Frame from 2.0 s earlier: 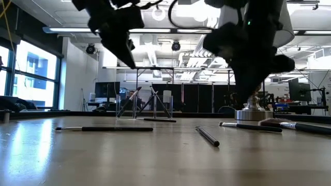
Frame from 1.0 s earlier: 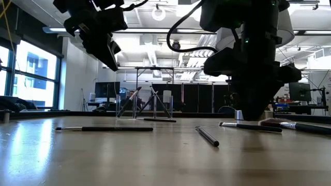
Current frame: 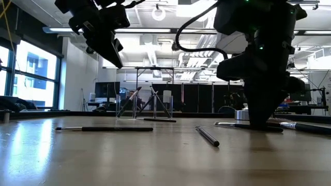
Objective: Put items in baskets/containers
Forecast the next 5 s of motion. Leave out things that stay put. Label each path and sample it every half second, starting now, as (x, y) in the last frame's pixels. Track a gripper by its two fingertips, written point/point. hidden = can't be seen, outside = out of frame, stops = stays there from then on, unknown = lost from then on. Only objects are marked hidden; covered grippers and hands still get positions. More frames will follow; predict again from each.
small black makeup brush: (249, 127) (227, 115) (209, 104) (189, 86) (169, 63) (156, 46) (154, 39) (154, 39) (154, 44) (151, 52) (145, 65)
robot's left gripper: (121, 66)/(121, 66) (123, 65)/(122, 65) (127, 79)/(127, 79) (130, 69)/(130, 69) (141, 61)/(139, 50) (154, 40)/(151, 29) (157, 39)/(156, 28) (157, 35)/(157, 33) (157, 39)/(157, 38) (155, 48)/(155, 47) (146, 62)/(146, 62)
robot's right gripper: (251, 132)/(252, 132) (229, 114)/(229, 114) (219, 109)/(219, 110) (190, 93)/(191, 94) (167, 68)/(167, 68) (155, 45)/(155, 46) (154, 39)/(154, 39) (154, 40)/(155, 41) (154, 43)/(159, 50) (210, 66)/(215, 69) (219, 85)/(219, 85)

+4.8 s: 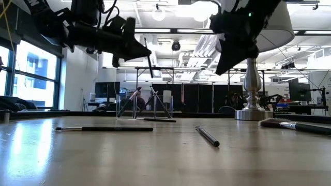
small black makeup brush: (149, 58) (143, 74) (149, 86) (150, 95) (150, 99) (150, 102) stops
robot's left gripper: (151, 53)/(151, 53) (144, 71)/(144, 71) (150, 81)/(151, 81) (150, 84)/(152, 83) (152, 59)/(154, 57) (145, 49)/(146, 49) (103, 86)/(103, 86) (79, 95)/(79, 95) (76, 95)/(76, 95) (73, 96)/(73, 96) (72, 96)/(72, 96)
robot's right gripper: (217, 75)/(218, 75) (221, 93)/(221, 93) (229, 89)/(229, 89) (228, 89)/(228, 89) (228, 89)/(228, 89) (226, 90)/(226, 90) (212, 71)/(212, 71) (221, 51)/(221, 51) (279, 82)/(281, 82) (305, 123)/(318, 122) (311, 139)/(315, 139)

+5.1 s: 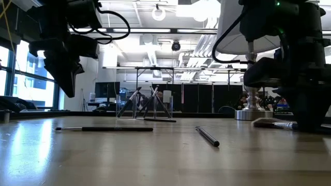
large fluffy powder brush: (293, 127) (259, 119) (202, 95) (168, 73) (160, 64) (164, 73) (160, 81) (159, 84) (158, 94) (158, 97) (158, 97)
robot's left gripper: (72, 96)/(72, 96) (73, 95)/(73, 95) (76, 94)/(76, 94) (78, 76)/(78, 76) (80, 62)/(80, 62) stops
robot's right gripper: (309, 140)/(313, 140) (276, 130)/(279, 131) (201, 102)/(203, 104) (167, 74)/(168, 75) (158, 71)/(159, 72) (165, 79)/(166, 80) (160, 89)/(161, 89) (159, 89)/(160, 90) (159, 92)/(161, 93) (159, 91)/(162, 92) (170, 71)/(172, 72)

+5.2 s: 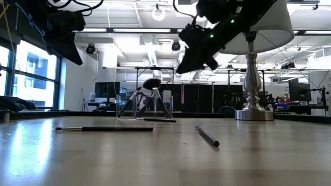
slim black brush with silver ferrule: (104, 129) (104, 129) (104, 129) (104, 129) (104, 129) (104, 129) (104, 129) (104, 129) (103, 129) (104, 127) (127, 117)
robot's left gripper: (82, 63)/(82, 63) (94, 52)/(94, 52) (98, 63)/(98, 63) (83, 71)/(83, 71) (63, 68)/(62, 67) (72, 76)/(67, 73) (63, 116)/(56, 118) (59, 132)/(53, 136) (53, 136)/(53, 136) (61, 128)/(61, 128) (76, 120)/(76, 120)
robot's right gripper: (176, 71)/(178, 73) (213, 92)/(213, 92) (250, 105)/(250, 105) (244, 104)/(244, 104) (236, 101)/(236, 101) (232, 99)/(232, 99) (232, 99)/(232, 99) (232, 99)/(232, 99) (230, 98)/(230, 98) (226, 97)/(226, 97) (227, 95)/(227, 95)

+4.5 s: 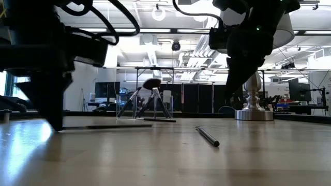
slim black brush with silver ferrule: (104, 127) (129, 116) (153, 106) (168, 95) (180, 86) (183, 84) (187, 86) (189, 87) (195, 92) (147, 74) (123, 75)
robot's left gripper: (62, 128)/(62, 128) (77, 120)/(77, 120) (116, 110)/(116, 110) (160, 81)/(160, 81) (162, 78)/(162, 78) (163, 76)/(163, 76) (168, 73)/(168, 73) (166, 76)/(170, 69) (127, 77)/(130, 73) (83, 73)/(83, 73) (68, 91)/(68, 91)
robot's right gripper: (226, 97)/(226, 97) (226, 94)/(226, 94) (202, 72)/(197, 70) (196, 91)/(190, 83) (185, 86)/(180, 78) (187, 90)/(185, 87) (190, 93)/(190, 93) (193, 95)/(193, 95) (200, 102)/(200, 102) (147, 81)/(147, 81) (114, 73)/(114, 73)

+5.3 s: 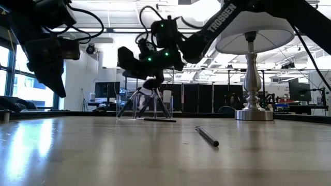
slim black brush with silver ferrule: (126, 75) (129, 82) (126, 95) (124, 101) stops
thin glossy makeup brush: (207, 136) (207, 136) (207, 136) (207, 136) (207, 136) (207, 136) (207, 136) (207, 136) (207, 136) (207, 136) (200, 136)
robot's left gripper: (64, 95)/(64, 95) (64, 95)/(64, 95) (65, 95)/(65, 95) (67, 95)/(67, 95) (101, 69)/(101, 69) (132, 59)/(132, 59) (169, 68)/(169, 68) (202, 63)/(210, 58) (204, 82)/(215, 76) (192, 114)/(203, 110) (188, 130)/(200, 128)
robot's right gripper: (125, 73)/(125, 73) (128, 81)/(129, 82) (127, 81)/(129, 82) (122, 68)/(122, 68) (156, 78)/(156, 78) (219, 88)/(219, 88) (245, 93)/(245, 93) (251, 93)/(251, 93) (256, 96)/(256, 96) stops

